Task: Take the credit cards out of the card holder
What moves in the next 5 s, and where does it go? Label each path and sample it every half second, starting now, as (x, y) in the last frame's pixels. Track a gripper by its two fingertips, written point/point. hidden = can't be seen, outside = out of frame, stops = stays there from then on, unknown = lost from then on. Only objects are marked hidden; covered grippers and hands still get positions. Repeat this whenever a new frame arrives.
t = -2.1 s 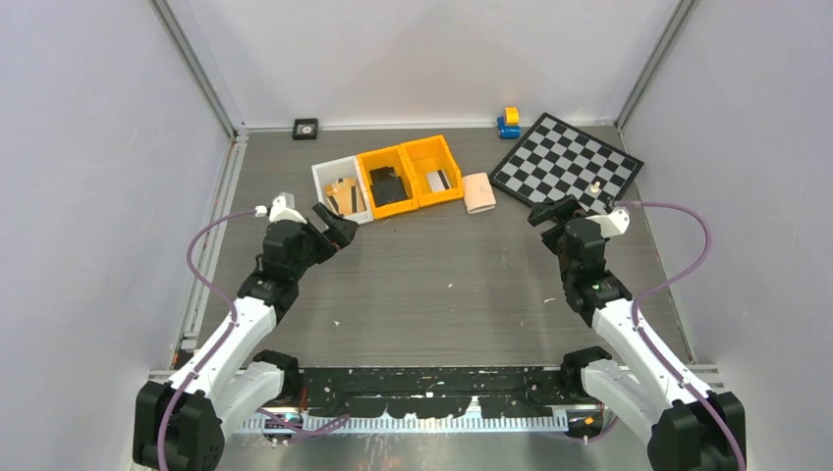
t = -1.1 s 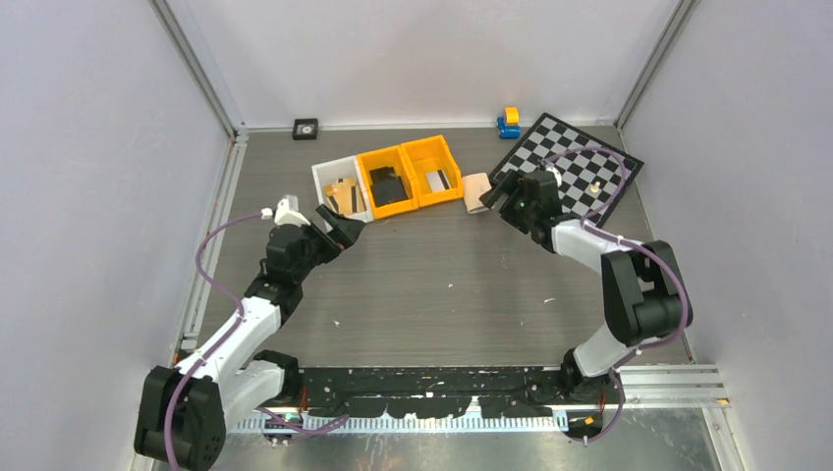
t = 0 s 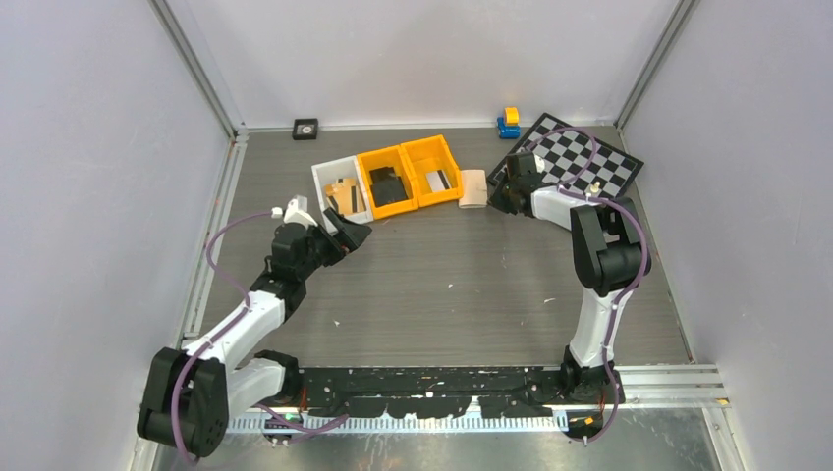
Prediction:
beige card holder: (472, 189) (472, 189) (472, 189) (472, 191) (469, 210) (461, 241) (453, 256) (448, 256) (444, 255) (441, 253) (438, 250)
robot's left gripper: (348, 242)/(368, 228) (353, 244)/(373, 230) (356, 244)/(375, 229) (355, 241)/(374, 227) (349, 239)/(369, 225) (351, 244)/(372, 229) (381, 246)/(402, 236) (392, 250)/(413, 240) (389, 253)/(413, 246) (389, 239)/(419, 241) (391, 229)/(422, 241)
robot's right gripper: (490, 203)/(490, 203) (478, 192)/(499, 205) (477, 168)/(502, 179) (469, 171)/(489, 177) (478, 200)/(491, 203) (466, 242)/(478, 243) (458, 238)/(483, 243) (456, 247)/(463, 249) (458, 244)/(458, 244) (438, 228)/(438, 228) (444, 237)/(444, 237)

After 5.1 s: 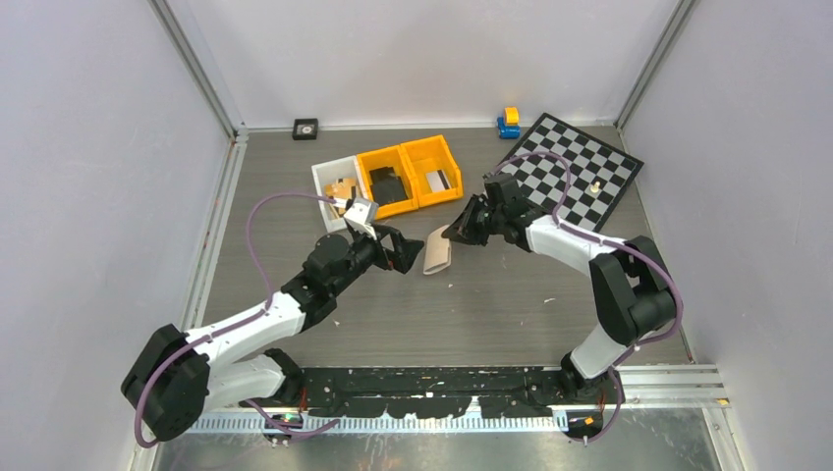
beige card holder: (437, 250) (441, 245) (442, 241) (437, 243) (439, 243) (434, 238) (433, 243) (441, 261) (440, 268) (438, 271) (446, 246)
robot's left gripper: (391, 228)/(422, 241) (380, 232)/(411, 246) (402, 217)/(438, 242) (419, 238)/(443, 271) (431, 249)/(441, 263) (420, 245)/(423, 248) (420, 248)/(423, 252) (431, 268)/(433, 272) (434, 273)/(436, 278) (435, 277)/(437, 282) (414, 241)/(433, 261)
robot's right gripper: (445, 236)/(445, 236) (451, 225)/(451, 225) (449, 227)/(449, 227) (443, 233)/(443, 233) (441, 232)/(441, 232) (457, 212)/(476, 226) (472, 227)/(492, 223) (438, 260)/(448, 237) (433, 276)/(437, 250) (440, 279)/(445, 259) (442, 257)/(447, 251)

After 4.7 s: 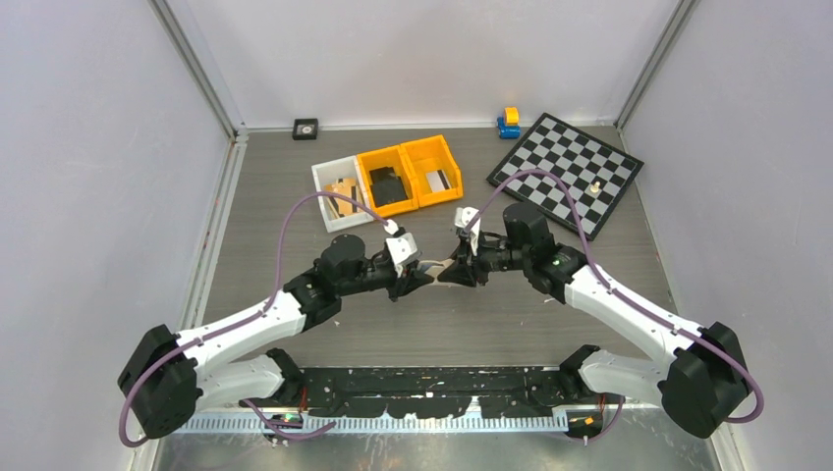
beige card holder: (437, 271) (452, 231) (448, 211) (440, 210) (433, 214) (429, 216) (424, 220) (419, 226) (420, 233) (425, 237) (429, 239)
robot's left gripper: (431, 271)/(433, 277) (405, 234)/(425, 247) (416, 235)/(431, 244) (424, 237)/(431, 240) (427, 240)/(431, 246) (428, 239)/(429, 247) (429, 241)/(430, 242) (417, 244)/(420, 245) (422, 248)/(425, 249) (429, 254)/(432, 255) (431, 257)/(434, 258)
robot's right gripper: (440, 274)/(441, 267) (453, 231)/(458, 229) (443, 212)/(443, 215) (439, 207)/(439, 209) (431, 211)/(431, 212) (429, 215)/(428, 215) (423, 223)/(424, 222) (443, 222)/(465, 218) (461, 231)/(485, 228) (429, 251)/(451, 242) (437, 245)/(457, 239)

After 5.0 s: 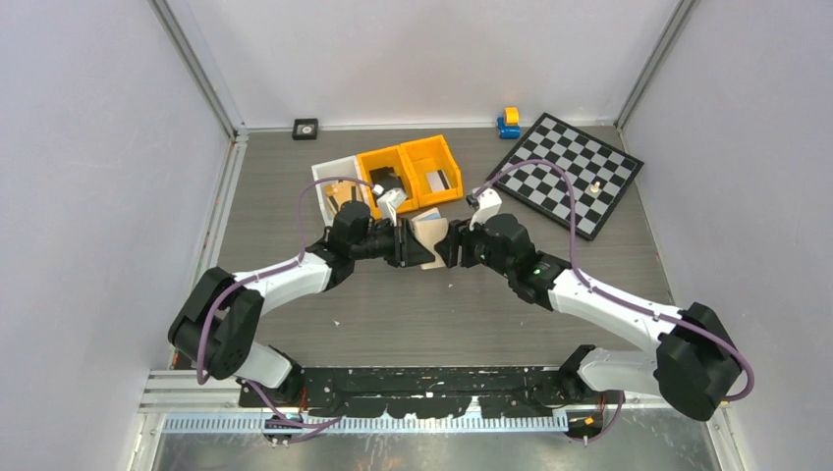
beige card holder: (429, 239) (429, 241) (432, 242) (432, 242) (433, 243) (450, 250) (458, 254) (455, 251) (450, 246) (445, 241) (454, 226)
robot's left gripper: (432, 257)/(434, 258) (431, 260)/(434, 261) (432, 258)/(435, 259) (432, 259)/(435, 260) (434, 258)/(437, 258) (405, 257)/(430, 259) stops
robot's right gripper: (438, 245)/(458, 238) (434, 246)/(455, 238) (465, 235)/(479, 233) (457, 236)/(482, 231) (462, 236)/(463, 236) (455, 244)/(455, 244) (451, 244)/(461, 243) (452, 247)/(484, 240) (456, 243)/(489, 234) (469, 238)/(469, 238) (474, 238)/(475, 239)

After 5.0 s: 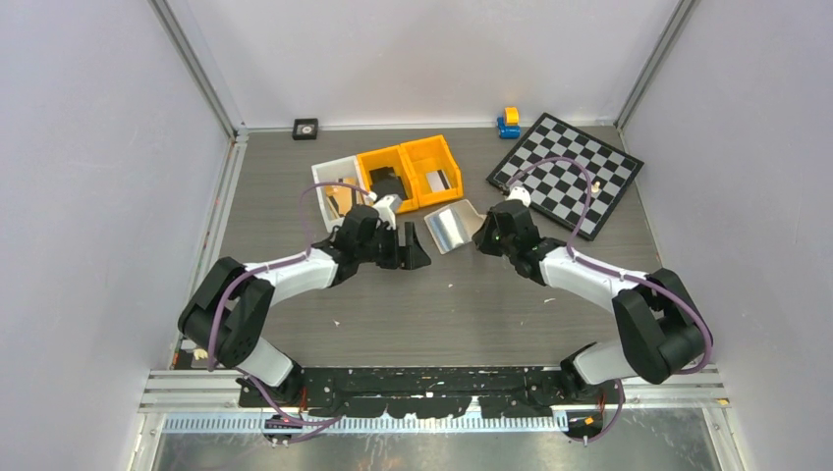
beige card holder: (454, 226) (443, 224) (435, 221) (432, 220) (434, 225) (438, 233) (442, 242) stops
robot's left gripper: (407, 259)/(429, 260) (403, 250)/(423, 250) (397, 243)/(417, 239) (410, 242)/(418, 236) (412, 236)/(413, 235) (419, 245)/(421, 245) (430, 254)/(432, 254) (429, 258)/(434, 257) (420, 249)/(421, 248) (424, 248)/(424, 248) (428, 251)/(429, 251)
robot's right gripper: (475, 238)/(475, 238) (456, 239)/(457, 239) (449, 238)/(450, 238) (443, 236)/(444, 237) (444, 241)/(444, 241) (434, 242)/(453, 251) (430, 247)/(451, 255) (439, 253)/(446, 256) (436, 251)/(441, 253) (425, 244)/(444, 254) (431, 244)/(443, 251)

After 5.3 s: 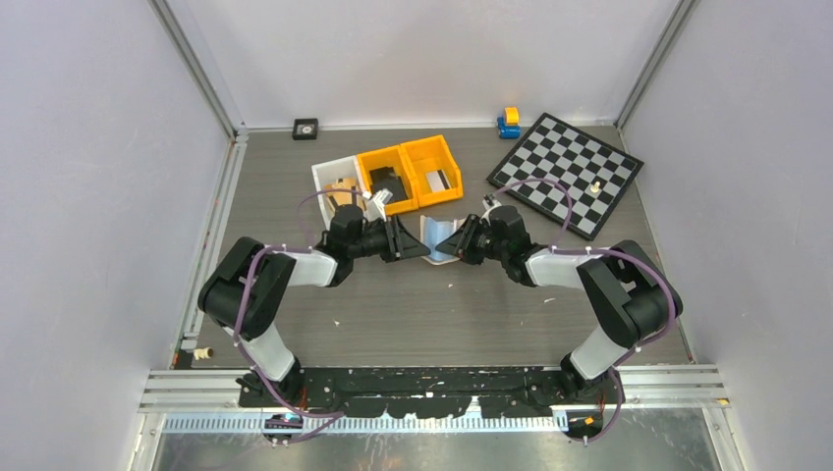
robot's left gripper: (427, 252)/(431, 251) (424, 245)/(425, 245) (424, 249)/(424, 249) (410, 263)/(421, 260) (411, 263)/(419, 260) (411, 261)/(419, 257) (418, 255)/(421, 253) stops

